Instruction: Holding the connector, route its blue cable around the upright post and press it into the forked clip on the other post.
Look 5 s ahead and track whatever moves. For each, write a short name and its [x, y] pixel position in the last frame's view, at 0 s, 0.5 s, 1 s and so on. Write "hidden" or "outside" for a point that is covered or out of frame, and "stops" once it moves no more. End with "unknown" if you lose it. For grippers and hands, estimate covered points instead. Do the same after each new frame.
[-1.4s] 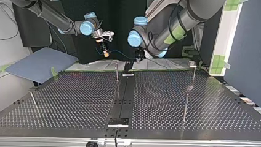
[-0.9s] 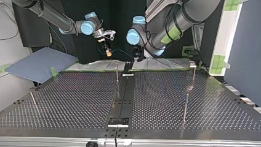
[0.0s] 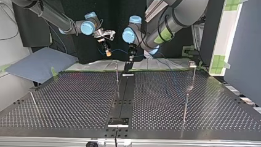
blue cable with connector: [149, 56] [149, 56] [149, 56] [148, 57] [147, 58] [146, 60] [145, 62] [144, 65] [143, 67] stops
robot's left gripper: [132, 58] [131, 58] [130, 59] [129, 59] [129, 58] [128, 59] [126, 61] [125, 63] [124, 63] [124, 63] [123, 66]
robot's right gripper: [109, 53] [109, 53] [109, 53] [107, 55] [104, 56] [102, 60] [99, 62] [97, 63] stops

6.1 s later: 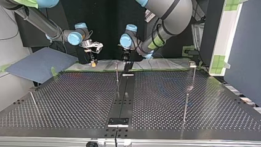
robot's left gripper: [124, 64] [123, 67] [124, 68] [123, 67] [120, 64] [120, 60] [119, 60] [118, 60] [119, 59] [120, 58] [123, 53]

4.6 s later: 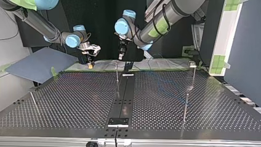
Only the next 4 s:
blue cable with connector: [141, 69] [141, 69] [141, 69] [141, 69] [141, 69] [141, 70] [139, 71] [137, 73] [135, 73]
robot's left gripper: [121, 57] [123, 52] [127, 49] [131, 46] [134, 41] [138, 37] stops
robot's right gripper: [91, 65] [91, 65] [91, 65] [91, 65] [92, 65] [92, 65] [91, 67] [84, 70] [78, 76]

